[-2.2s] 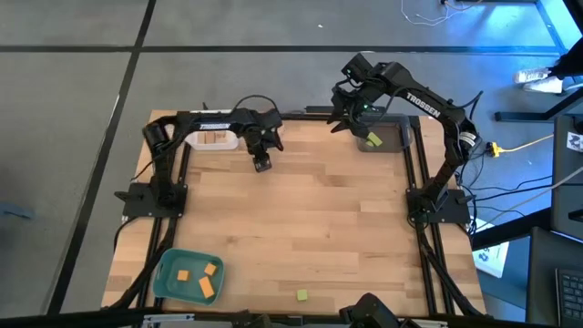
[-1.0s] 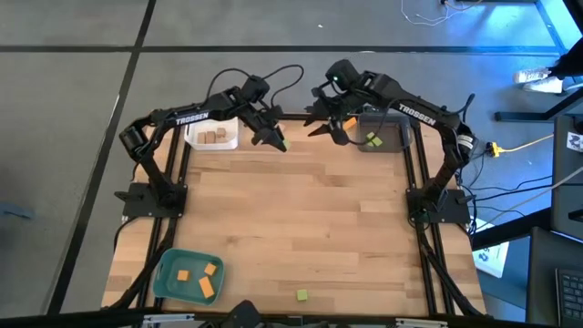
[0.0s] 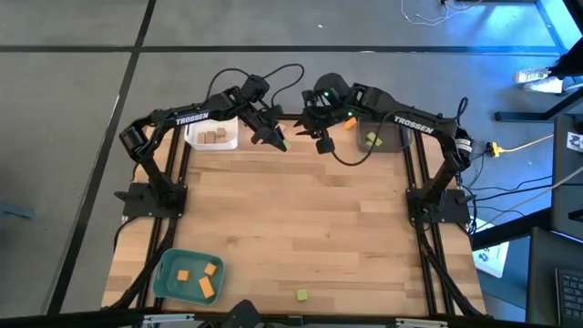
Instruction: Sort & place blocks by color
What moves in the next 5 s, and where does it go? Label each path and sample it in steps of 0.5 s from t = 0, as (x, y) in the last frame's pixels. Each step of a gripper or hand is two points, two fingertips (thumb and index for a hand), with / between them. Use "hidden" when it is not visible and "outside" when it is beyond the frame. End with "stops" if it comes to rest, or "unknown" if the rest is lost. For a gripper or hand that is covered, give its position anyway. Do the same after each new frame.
green cube block: (286, 144) (287, 144) (287, 144) (288, 144) (289, 143) hidden hidden hidden (377, 128) stops
robot's left gripper: (288, 147)/(287, 148) (288, 145)/(287, 147) (290, 146)/(288, 148) (290, 148)/(288, 149) (288, 135)/(286, 139) (283, 124)/(284, 129) (283, 124)/(284, 128) (283, 124)/(284, 129) (283, 123)/(284, 128) (276, 119)/(282, 126) (277, 129)/(284, 134)
robot's right gripper: (296, 134)/(294, 127) (292, 146)/(287, 134) (288, 152)/(282, 140) (285, 153)/(281, 145) (291, 147)/(288, 139) (340, 112)/(344, 106) (372, 125)/(377, 121) (371, 133)/(378, 128) (364, 127)/(371, 122) (343, 107)/(350, 101) (343, 101)/(350, 94)

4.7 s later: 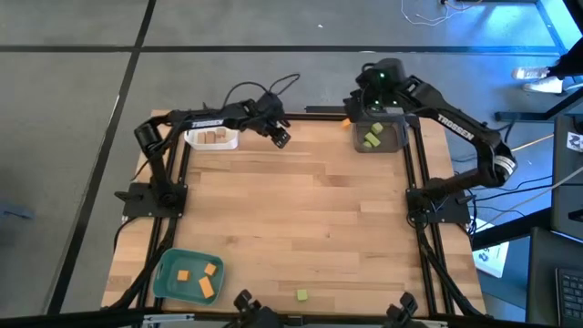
robot's left gripper: (277, 128)/(284, 134) (276, 132)/(283, 137) (275, 134)/(282, 139) (277, 125)/(285, 129) (276, 127)/(284, 130) (279, 129)/(280, 130) (272, 129)/(274, 130) (232, 121)/(233, 122) (221, 130)/(223, 131) stops
robot's right gripper: (343, 101)/(350, 94) (343, 101)/(350, 94) (343, 101)/(350, 94) (343, 101)/(350, 94) (343, 101)/(350, 94) (343, 101)/(350, 94) (343, 101)/(350, 94) (337, 114)/(340, 106) (335, 120)/(337, 111) stops

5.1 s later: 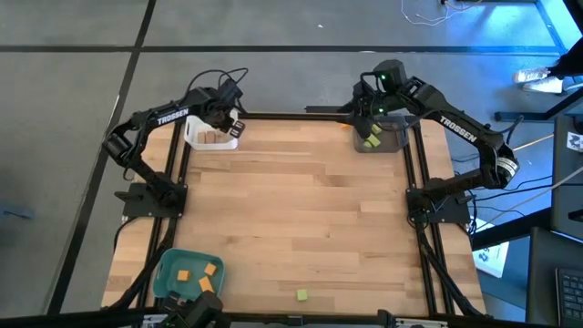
robot's left gripper: (223, 125)/(226, 127) (230, 133)/(235, 135) (229, 138)/(232, 143) (224, 153)/(226, 159) (225, 156)/(228, 161) (235, 147)/(237, 153) (256, 143)/(258, 149) (260, 157)/(260, 162) (245, 162)/(244, 168) (235, 167)/(235, 174) (234, 170)/(234, 176)
robot's right gripper: (336, 121)/(337, 112) (335, 122)/(337, 113) (332, 142)/(329, 134) (323, 169)/(319, 160) (326, 172)/(325, 162) (321, 131)/(325, 122) (324, 124)/(329, 116) (318, 175)/(314, 165) (323, 229)/(318, 218) (333, 250)/(328, 241) (324, 263)/(318, 250)

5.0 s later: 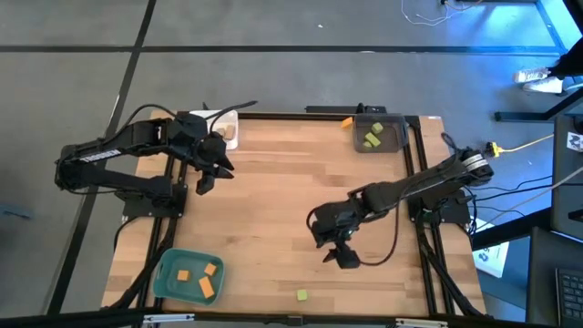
green cube block: (302, 295) (302, 295) (302, 295) (302, 295) (302, 295) (302, 295) (302, 295) (302, 295) (306, 255) (330, 188) hidden
robot's left gripper: (234, 170)/(234, 176) (233, 171)/(232, 178) (231, 180)/(228, 187) (231, 180)/(228, 187) (230, 180)/(228, 187) (230, 181)/(228, 187) (230, 180)/(228, 187) (230, 180)/(228, 187) (230, 180)/(228, 187) (233, 175)/(230, 182) (259, 167)/(258, 174)
robot's right gripper: (324, 263)/(318, 250) (310, 282)/(306, 270) (316, 293)/(311, 280) (309, 295)/(305, 280) (302, 301)/(299, 286) (301, 302)/(298, 287) (300, 303)/(297, 289) (301, 303)/(299, 289) (293, 282)/(295, 274) (326, 188)/(333, 184) (370, 134)/(378, 132)

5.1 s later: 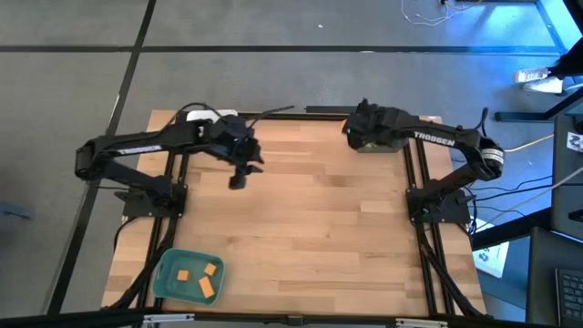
hand on the left: outside outside outside outside outside outside (274, 318)/(271, 306) (274, 310)/(271, 297) (284, 300)/(281, 288) (283, 296)/(280, 284) (283, 295)/(279, 284)
hand on the right: outside outside outside outside outside (372, 318)/(389, 301) (367, 322)/(392, 304) (365, 320)/(387, 306) (352, 315)/(371, 303) (350, 307)/(368, 300) (357, 306)/(376, 300)
robot's left gripper: (264, 164)/(262, 171) (280, 145)/(280, 152) (280, 141)/(281, 148) (283, 130)/(285, 136) (292, 112)/(295, 117) (305, 109)/(307, 114) (303, 103)/(306, 108) (300, 96)/(303, 101) (312, 94)/(314, 98) (311, 89)/(313, 93) (310, 88)/(312, 92)
robot's right gripper: (373, 130)/(380, 127) (371, 131)/(378, 128) (369, 136)/(377, 132) (362, 131)/(373, 126) (337, 121)/(344, 110) (339, 126)/(342, 114) (337, 119)/(345, 111) (343, 88)/(355, 83) (330, 97)/(341, 93) (335, 109)/(347, 108) (344, 111)/(355, 109)

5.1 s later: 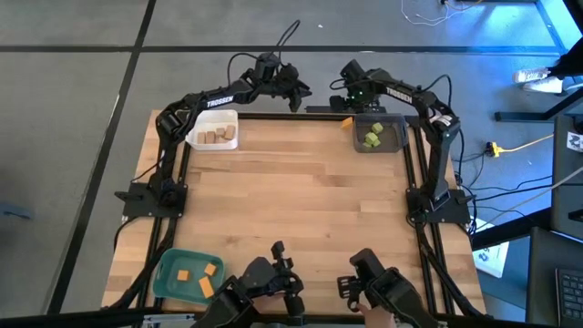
orange block: (347, 123) (347, 123) (347, 123) (347, 123) (345, 123) (339, 124) (324, 133) (308, 155) (300, 170) (299, 168) (298, 160)
hand on the left: (282, 295)/(279, 283) (282, 295)/(279, 283) (282, 295)/(279, 283) (282, 295)/(278, 283) (280, 292)/(277, 280) (278, 290)/(274, 278) (266, 290)/(262, 279) (252, 298)/(247, 287) (250, 305)/(245, 294) stops
hand on the right: (358, 306)/(377, 300) (363, 311)/(383, 305) (362, 310)/(382, 304) (360, 308)/(380, 301) (359, 306)/(378, 300) (359, 310)/(376, 303) (350, 320)/(367, 312) outside outside outside outside
robot's left gripper: (310, 88)/(312, 92) (310, 88)/(312, 92) (310, 88)/(312, 92) (310, 88)/(312, 92) (308, 86)/(310, 90) (307, 85)/(309, 89) (299, 81)/(301, 86) (285, 79)/(287, 84) (284, 87)/(286, 92) stops
robot's right gripper: (342, 111)/(353, 111) (348, 120)/(359, 118) (345, 116)/(356, 115) (343, 122)/(354, 122) (343, 124)/(349, 123) (341, 124)/(343, 124) (325, 128)/(325, 128) (310, 150)/(310, 150) (303, 164)/(303, 164) (302, 165)/(302, 163) (300, 152)/(300, 151)

